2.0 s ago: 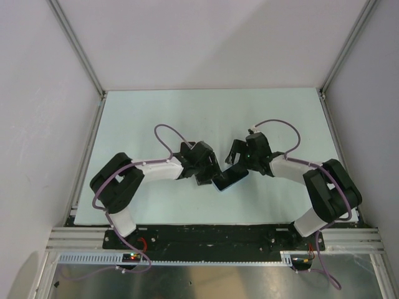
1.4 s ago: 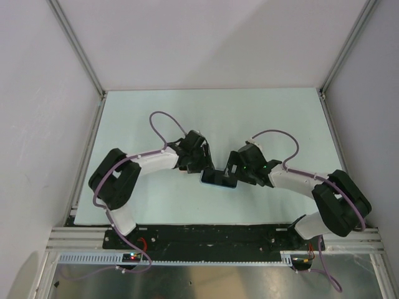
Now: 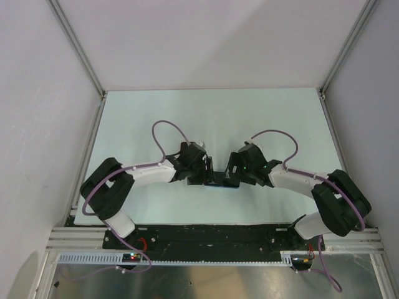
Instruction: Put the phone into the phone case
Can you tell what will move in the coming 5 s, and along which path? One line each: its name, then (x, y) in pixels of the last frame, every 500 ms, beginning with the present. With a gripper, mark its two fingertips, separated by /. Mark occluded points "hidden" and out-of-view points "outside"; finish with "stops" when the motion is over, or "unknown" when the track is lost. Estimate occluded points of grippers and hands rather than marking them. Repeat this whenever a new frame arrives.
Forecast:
robot's left gripper: (202, 183)/(215, 182) (198, 183)/(210, 182) (199, 184)/(207, 184) (202, 181)/(209, 181) (200, 179)/(207, 178) (199, 178)/(206, 178) (199, 178)/(205, 178) (199, 178)/(204, 178) (200, 180)/(205, 180) stops
robot's right gripper: (224, 175)/(240, 179) (230, 180)/(244, 184) (229, 180)/(241, 184) (236, 181)/(247, 186) (236, 177)/(243, 182) (234, 178)/(240, 182) (235, 183)/(239, 185) (235, 183)/(239, 185) stops

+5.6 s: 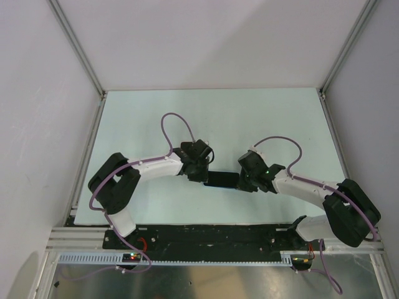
robot's right gripper: (238, 189)/(239, 189) (238, 187)/(241, 188) (246, 189)/(251, 190) (241, 186)/(247, 187) (239, 186)/(245, 187) (237, 184)/(241, 186) (238, 185)/(239, 185) (238, 187)/(239, 187) (239, 188)/(239, 188) (236, 187)/(241, 188) (235, 187)/(240, 188)

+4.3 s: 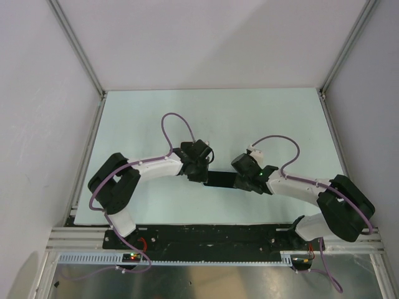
robot's left gripper: (201, 181)/(206, 182) (201, 181)/(206, 182) (201, 180)/(206, 181) (204, 172)/(210, 173) (200, 177)/(202, 177) (201, 187)/(201, 187) (205, 174)/(205, 174) (205, 174)/(205, 174) (209, 190)/(211, 190) (212, 193)/(214, 193) (213, 197)/(216, 197)
robot's right gripper: (237, 187)/(241, 188) (235, 187)/(240, 188) (232, 186)/(237, 188) (237, 188)/(247, 193) (236, 161)/(244, 164) (228, 169)/(235, 169) (233, 185)/(241, 185) (231, 188)/(240, 189) (232, 196)/(236, 196) stops

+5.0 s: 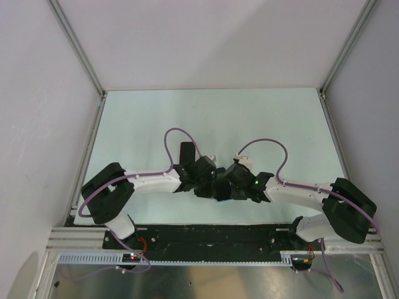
black phone in light blue case: (222, 184) (222, 184) (222, 184) (222, 184) (222, 184) (223, 184) (223, 184) (223, 184) (223, 184) (219, 181) (215, 156)
robot's left gripper: (213, 197)/(216, 197) (213, 199)/(215, 199) (212, 198)/(214, 198) (215, 196)/(218, 196) (216, 197)/(217, 197) (216, 199)/(217, 199) (216, 199)/(217, 199) (207, 185)/(214, 186) (186, 168)/(194, 167) (180, 168)/(188, 166) (176, 167)/(184, 165)
robot's right gripper: (233, 196)/(233, 196) (228, 194)/(228, 194) (226, 191)/(227, 191) (240, 189)/(244, 189) (239, 193)/(243, 194) (238, 195)/(242, 195) (237, 193)/(241, 193) (232, 189)/(246, 191) (213, 189)/(232, 186) (215, 186)/(227, 184) (208, 159)/(223, 159)

